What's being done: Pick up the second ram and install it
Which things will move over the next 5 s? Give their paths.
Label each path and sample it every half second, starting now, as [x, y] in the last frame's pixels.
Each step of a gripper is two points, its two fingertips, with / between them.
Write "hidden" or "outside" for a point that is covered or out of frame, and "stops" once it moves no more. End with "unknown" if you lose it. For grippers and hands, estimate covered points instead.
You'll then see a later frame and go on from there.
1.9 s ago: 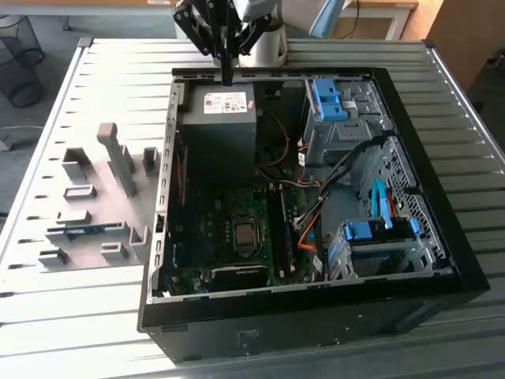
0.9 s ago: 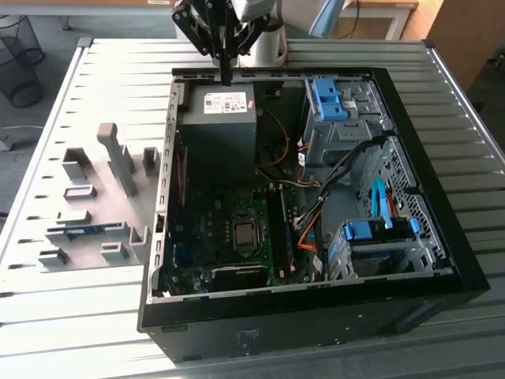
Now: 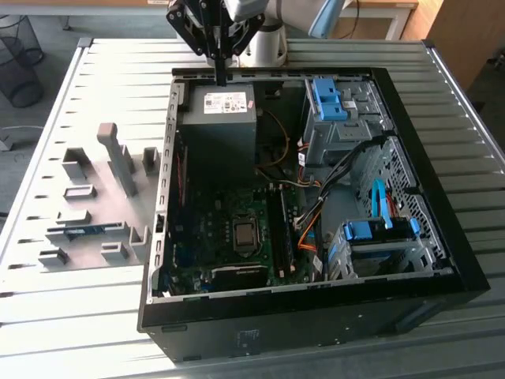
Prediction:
robot gripper: [219, 85]/[224, 85] [216, 85]/[221, 85] [213, 85]/[217, 85] [208, 86]/[213, 86] [203, 86]/[208, 86] [198, 86]/[203, 86] [192, 86]/[197, 86] [187, 86]/[191, 86] [179, 86]/[184, 86] [173, 86]/[178, 86] [170, 89]/[175, 89]

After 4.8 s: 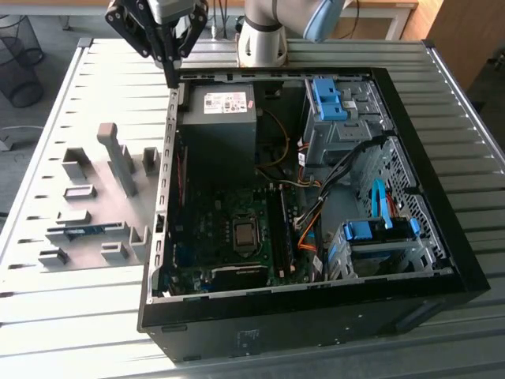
robot gripper: [171, 88]/[176, 88] [169, 92]/[173, 92] [165, 95]/[170, 95] [159, 96]/[164, 96] [153, 98]/[158, 98] [147, 99]/[152, 100] [145, 99]/[150, 100] [144, 99]/[149, 100] stops

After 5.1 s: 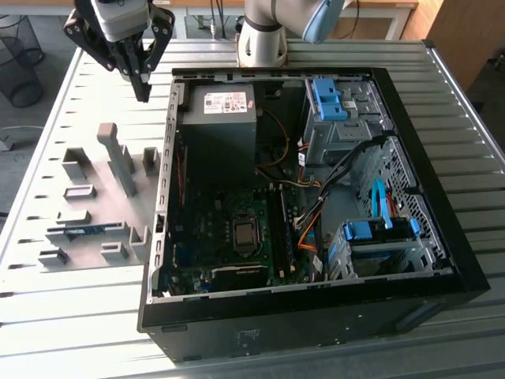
robot gripper: [140, 100]/[146, 101] [139, 100]/[145, 101] [138, 100]/[144, 101] [137, 101]/[143, 101] [136, 101]/[142, 102] [135, 101]/[140, 102] [130, 104]/[135, 105] [120, 107]/[126, 109] [105, 111]/[111, 112] [96, 111]/[103, 113] [88, 113]/[95, 114]

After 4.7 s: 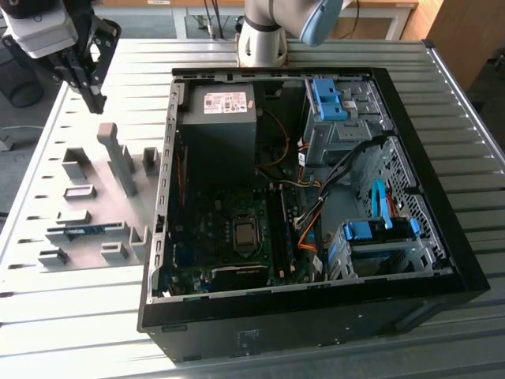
robot gripper: [93, 111]/[99, 113] [85, 114]/[92, 116] [77, 117]/[84, 118] [68, 119]/[75, 120] [57, 120]/[64, 122] [46, 121]/[53, 123] [38, 122]/[45, 124] [31, 123]/[39, 125] stops

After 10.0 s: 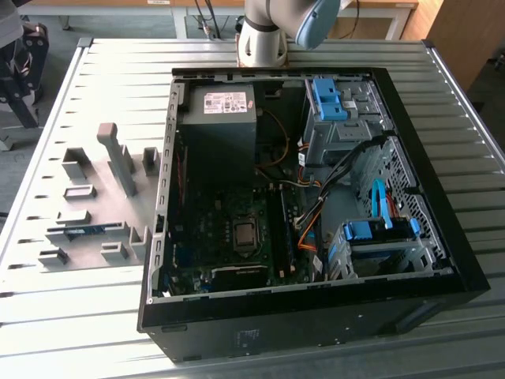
robot gripper: [28, 127]/[36, 126] [29, 128]/[36, 127] [29, 128]/[36, 127] [30, 129]/[37, 127] [30, 129]/[37, 127] [31, 130]/[37, 128] [33, 131]/[38, 129] [34, 132]/[39, 130] [34, 134]/[40, 131] stops

